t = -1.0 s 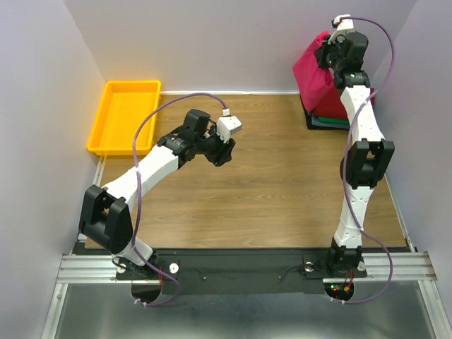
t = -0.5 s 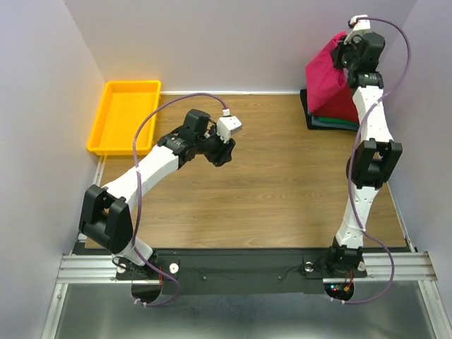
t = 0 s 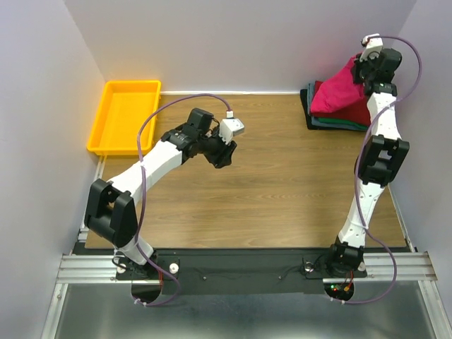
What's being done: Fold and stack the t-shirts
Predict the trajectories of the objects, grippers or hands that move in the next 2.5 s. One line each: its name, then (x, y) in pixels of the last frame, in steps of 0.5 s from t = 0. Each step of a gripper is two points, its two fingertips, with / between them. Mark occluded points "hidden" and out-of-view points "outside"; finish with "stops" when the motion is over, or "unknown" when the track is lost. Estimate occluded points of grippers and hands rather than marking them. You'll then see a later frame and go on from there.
robot's left gripper: (225, 154)/(231, 163) (225, 155)/(231, 164) (223, 156)/(229, 165) (219, 150)/(225, 159) (209, 127)/(225, 140) (187, 159)/(205, 169)
robot's right gripper: (352, 68)/(352, 68) (355, 75)/(355, 75) (355, 79)/(367, 74) (360, 69)/(382, 65) (342, 70)/(365, 67) (303, 162)/(321, 159)

